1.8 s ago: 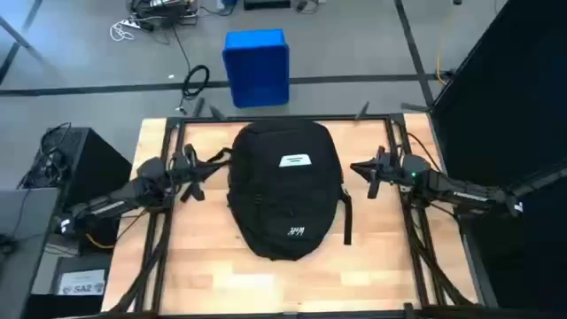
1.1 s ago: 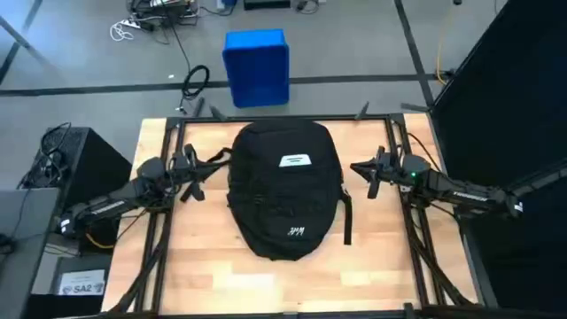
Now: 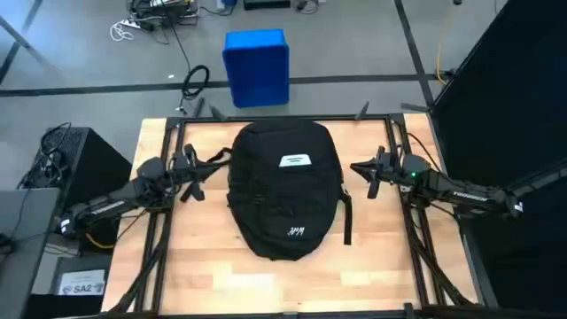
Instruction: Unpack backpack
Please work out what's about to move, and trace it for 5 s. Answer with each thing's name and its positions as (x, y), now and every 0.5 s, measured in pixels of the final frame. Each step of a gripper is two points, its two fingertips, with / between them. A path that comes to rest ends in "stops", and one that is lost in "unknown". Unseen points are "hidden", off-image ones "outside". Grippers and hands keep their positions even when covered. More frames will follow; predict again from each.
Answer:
right gripper: (350, 166)/(350, 167) (350, 166)/(350, 167) (350, 166)/(350, 167) (350, 164)/(350, 165) (350, 163)/(350, 164) (351, 161)/(351, 162) (341, 168)/(341, 170) (320, 182)/(320, 184) (274, 204)/(274, 206) (267, 199)/(267, 202) (261, 193)/(261, 197)

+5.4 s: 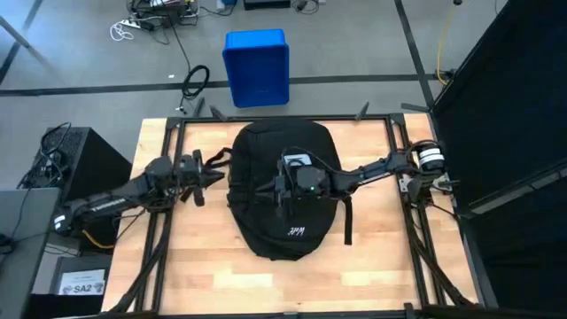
black backpack: (284, 188) (285, 188) (285, 189) (296, 189) (308, 186) (310, 185) (309, 185) (308, 184) (308, 183) stops
left gripper: (225, 174)/(225, 175) (229, 183)/(229, 186) (233, 192)/(232, 196) (255, 200)/(254, 204) (278, 204)/(277, 209) (280, 203)/(279, 209) (277, 205)/(276, 211) (278, 208)/(276, 215) stops
right gripper: (255, 189)/(255, 193) (257, 192)/(257, 196) (258, 194)/(258, 200) (269, 204)/(269, 209) (283, 223)/(283, 230) (292, 237)/(291, 245) (292, 242)/(291, 251) (291, 229)/(288, 237) (292, 223)/(289, 230) (294, 219)/(292, 225) (295, 216)/(293, 220)

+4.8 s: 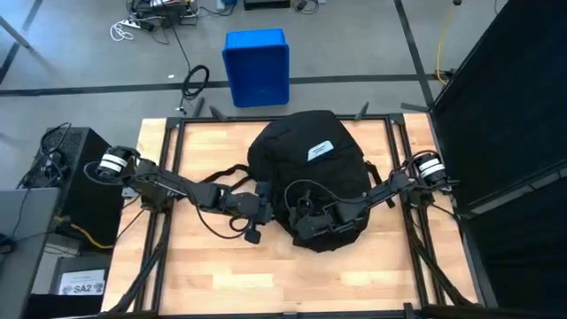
black backpack: (309, 179) (309, 179) (309, 179) (309, 179) (309, 179) (306, 179) (296, 178) (287, 177) (282, 180) stops
left gripper: (279, 206)/(276, 219) (278, 202)/(277, 213) (277, 205)/(276, 214) (279, 215)/(278, 219) (280, 217)/(280, 219) (277, 215)/(276, 218) (268, 212)/(267, 215) (258, 210)/(257, 212) (251, 211)/(251, 214) (251, 206)/(249, 220) (261, 208)/(256, 226)
right gripper: (295, 215)/(293, 220) (294, 217)/(293, 220) (294, 218)/(293, 221) (294, 218)/(293, 221) (291, 219)/(290, 222) (292, 223)/(292, 226) (302, 231)/(301, 234) (311, 239)/(310, 242) (313, 247)/(312, 250) stops

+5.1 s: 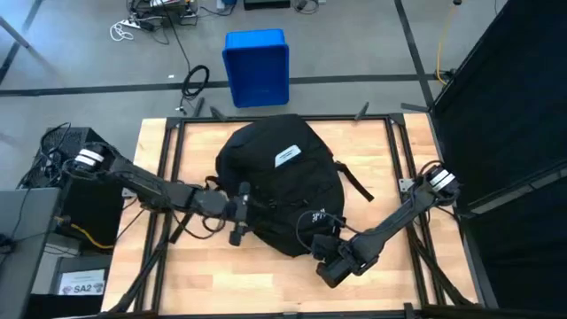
black backpack: (282, 183) (282, 183) (281, 181) (281, 179) (281, 179) (281, 176) (274, 180) (266, 188) (262, 198) stops
left gripper: (263, 209)/(258, 228) (284, 221)/(279, 235) (299, 224)/(294, 236) (304, 223)/(301, 232) (304, 225)/(302, 229) (304, 224)/(303, 227) (288, 230)/(287, 233) (262, 239)/(261, 242) (252, 247)/(251, 249) (255, 240)/(255, 243) (266, 222)/(266, 225)
right gripper: (311, 248)/(310, 251) (310, 246)/(309, 248) (309, 245)/(308, 247) (310, 244)/(309, 246) (310, 244)/(309, 246) (311, 243)/(310, 245) (320, 231)/(318, 234) (322, 217)/(319, 221) (319, 198)/(314, 205) (323, 207)/(315, 219) (306, 232)/(298, 245)

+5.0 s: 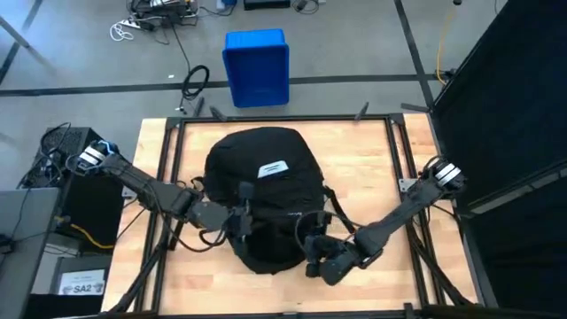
black backpack: (265, 198) (265, 196) (265, 195) (266, 194) (261, 186) (258, 179) (257, 178) (257, 177) (258, 177) (262, 180) (270, 187)
translucent pouch with yellow trim: hidden (264, 196) (264, 195) (264, 194) (260, 186) (258, 180) (258, 179) hidden hidden hidden hidden
left gripper: (266, 222)/(266, 225) (261, 195)/(262, 198) (261, 187)/(262, 189) (262, 183)/(263, 186) (264, 185)/(265, 187) (264, 185)/(265, 188) (264, 185)/(265, 188) (265, 188)/(266, 191) stops
right gripper: (306, 232)/(298, 245) (297, 228)/(290, 242) (284, 221)/(279, 236) (271, 213)/(267, 228) (263, 198)/(261, 212) (262, 193)/(259, 207) (265, 204)/(261, 218) (265, 203)/(261, 215) (262, 194)/(259, 202) (264, 190)/(263, 196) (276, 193)/(274, 198)

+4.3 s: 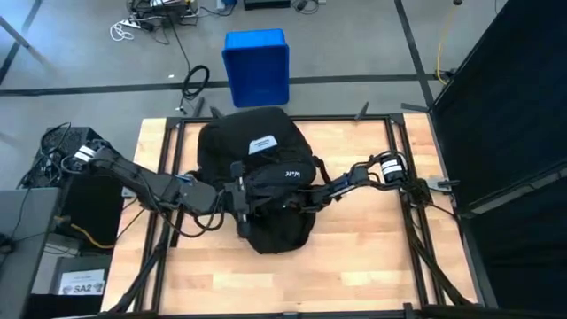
black backpack: (259, 177) (267, 184) (275, 191) (283, 198) (284, 198) (278, 189) (271, 181) stops
translucent pouch with yellow trim: hidden hidden hidden (283, 200) (287, 201) (295, 204) (296, 238) (303, 249) (326, 248) (339, 249) (342, 250)
left gripper: (269, 195)/(269, 198) (267, 191)/(267, 194) (265, 187)/(265, 190) (262, 183)/(263, 186) (259, 176)/(260, 178) (255, 156)/(256, 159) (253, 148)/(254, 151) (254, 148)/(254, 151) (254, 150)/(255, 153) (255, 153)/(256, 156) (255, 154)/(257, 159)
right gripper: (260, 189)/(258, 195) (271, 192)/(270, 197) (283, 195)/(281, 199) (294, 198)/(293, 201) (302, 182)/(301, 185) (318, 179)/(317, 182) (313, 200)/(312, 203) (307, 211)/(305, 214) (312, 213)/(309, 218) (305, 214)/(301, 224) (284, 211)/(280, 225)

